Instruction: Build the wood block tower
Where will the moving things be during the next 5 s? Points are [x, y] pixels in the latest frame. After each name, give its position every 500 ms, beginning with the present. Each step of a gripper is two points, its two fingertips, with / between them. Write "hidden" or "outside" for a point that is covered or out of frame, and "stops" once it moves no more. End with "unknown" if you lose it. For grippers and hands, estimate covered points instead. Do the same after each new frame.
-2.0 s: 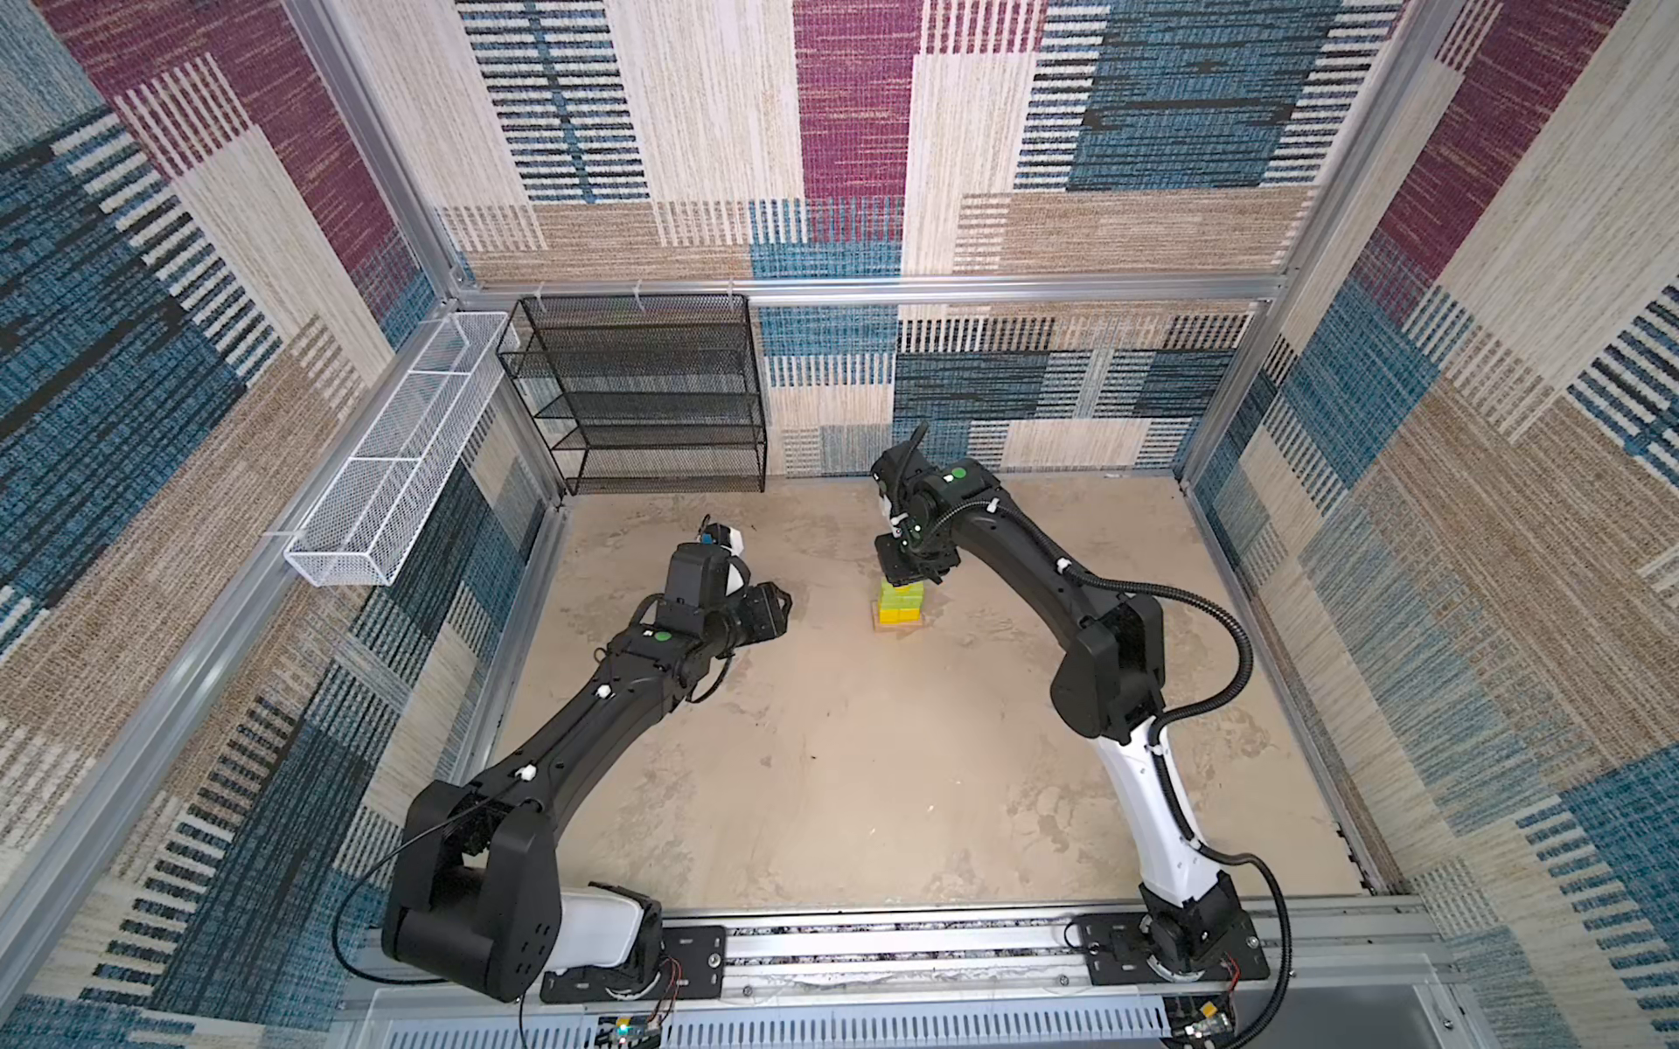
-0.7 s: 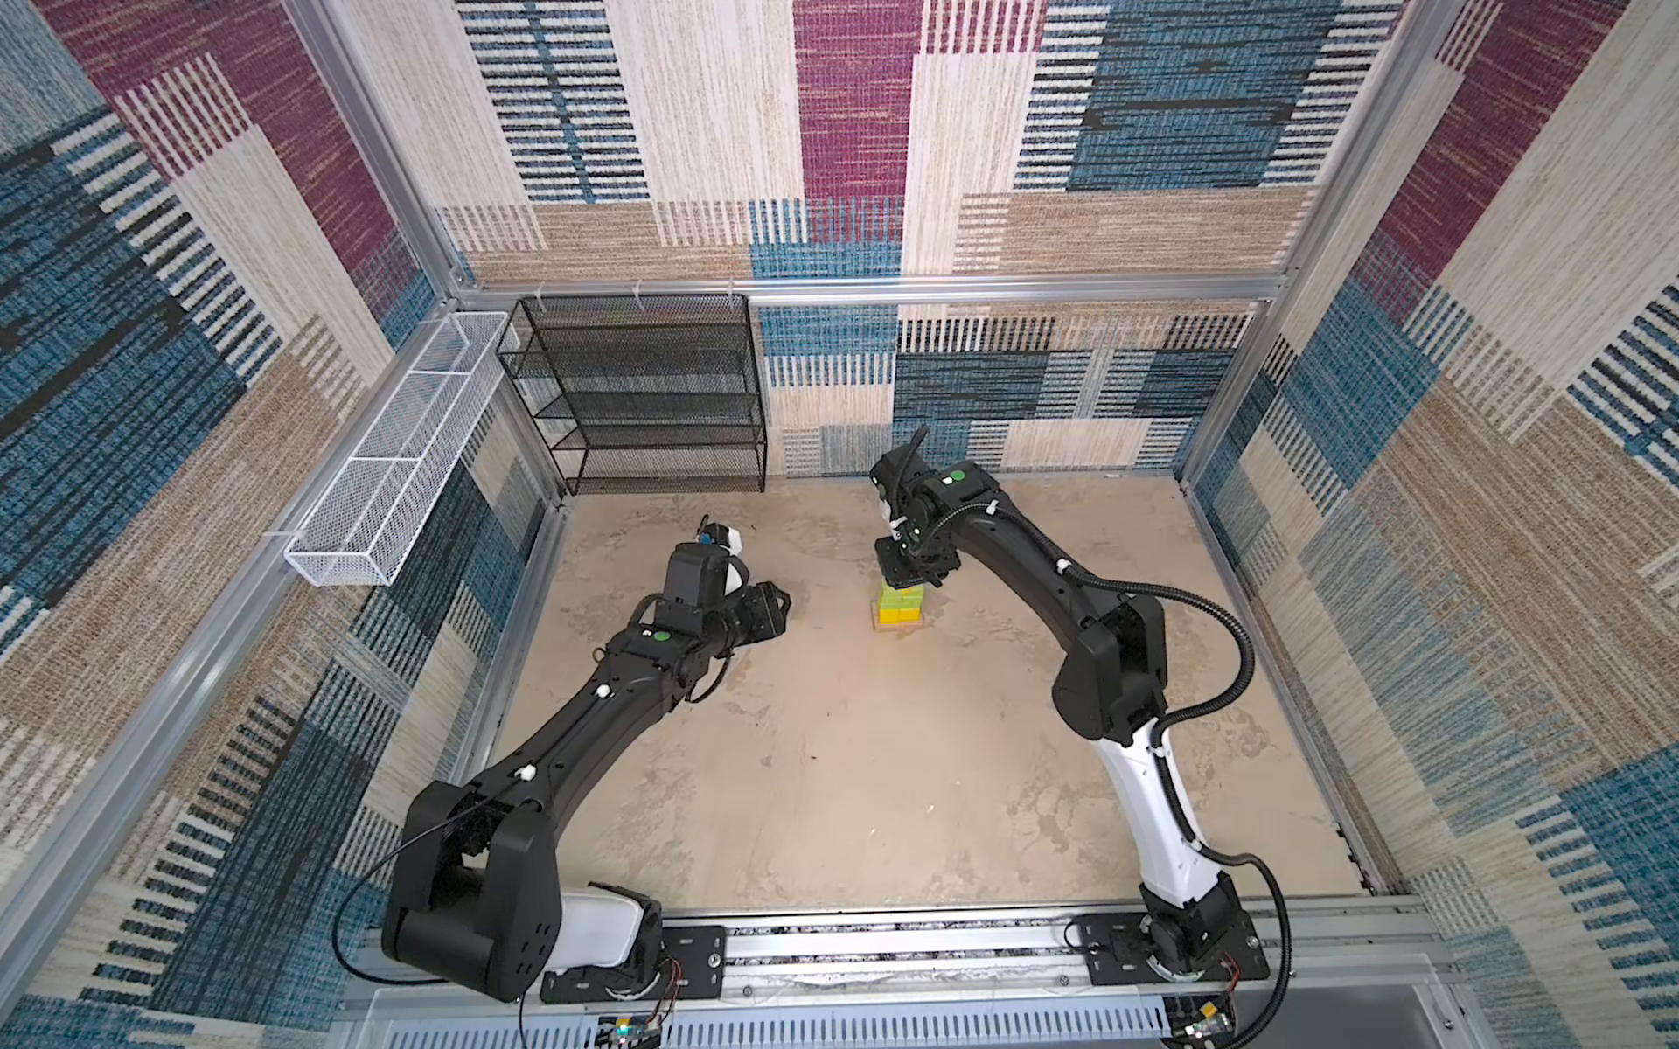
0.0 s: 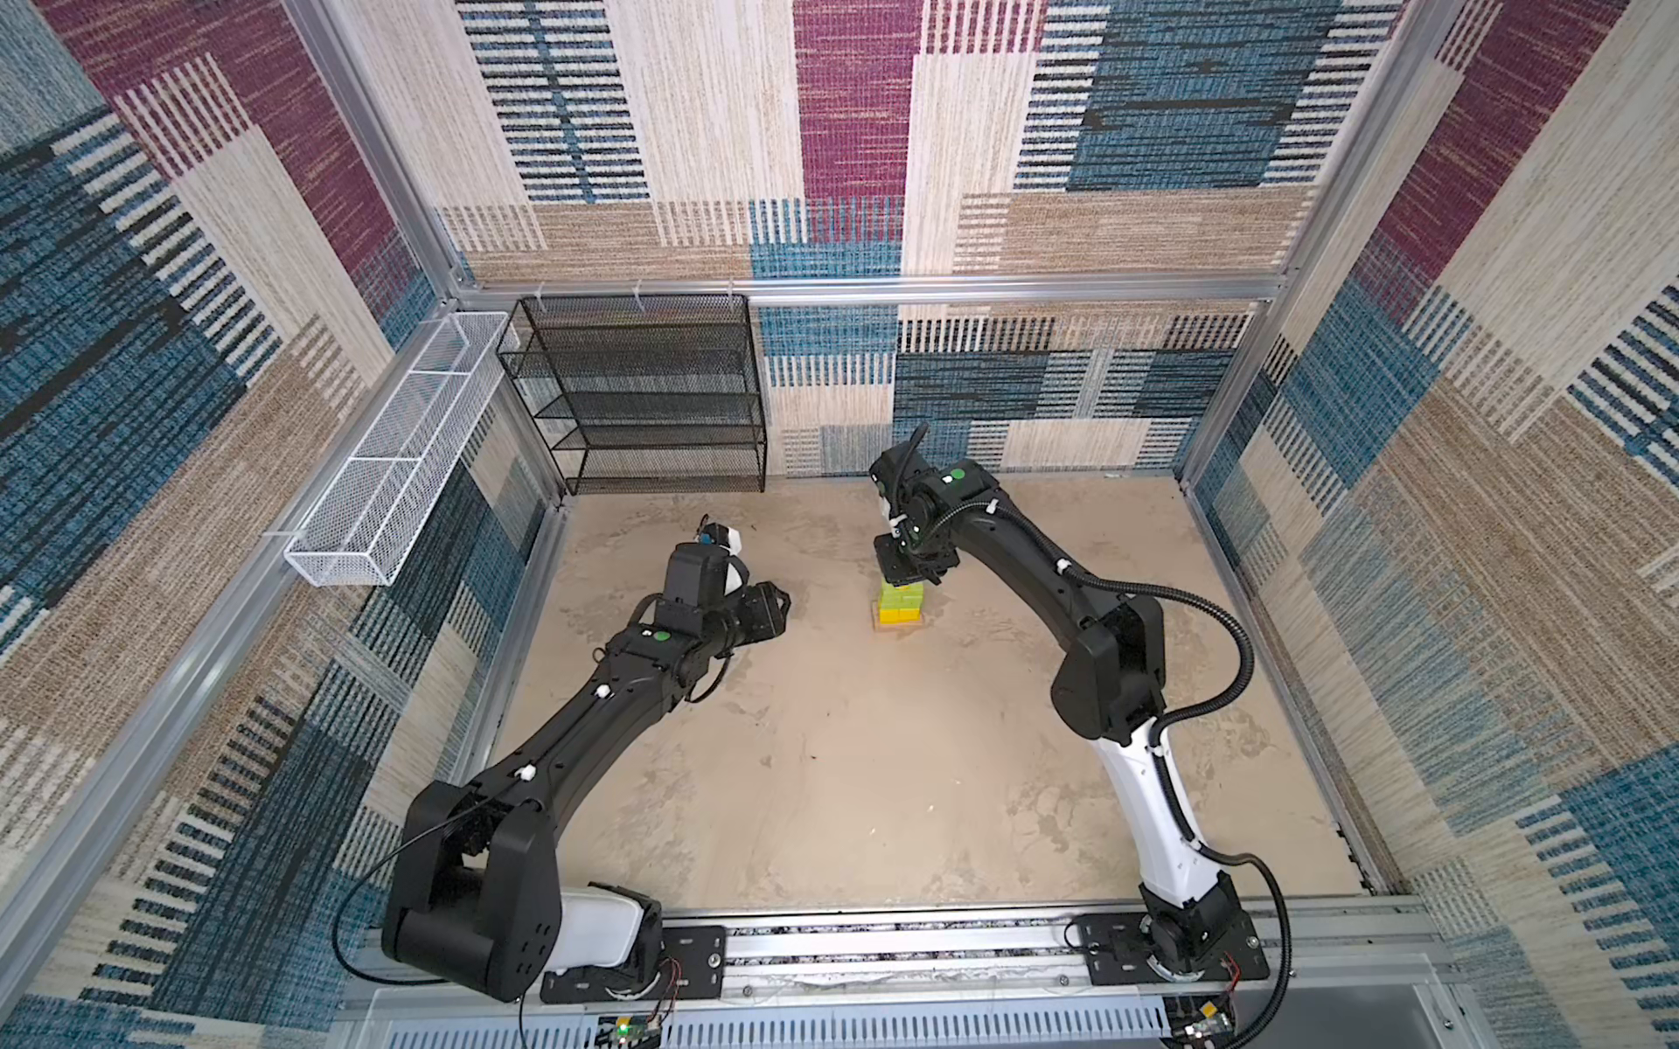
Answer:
robot's left gripper: [758, 607]/[787, 600] [757, 607]/[786, 599] [757, 607]/[786, 599] [747, 606]/[777, 599] [725, 613]/[759, 606] [685, 613]/[749, 600] [634, 633]/[709, 615] [608, 668]/[683, 649] [615, 671]/[688, 661] [638, 647]/[706, 646] [647, 633]/[713, 636]
robot's right gripper: [893, 579]/[911, 574] [892, 580]/[912, 575] [885, 581]/[919, 573] [881, 544]/[935, 534] [899, 510]/[966, 499] [991, 507]/[1069, 504] [1078, 547]/[1160, 550] [1104, 568]/[1180, 577] [1093, 592]/[1161, 597] [1074, 600]/[1140, 594] [1062, 620]/[1126, 609]

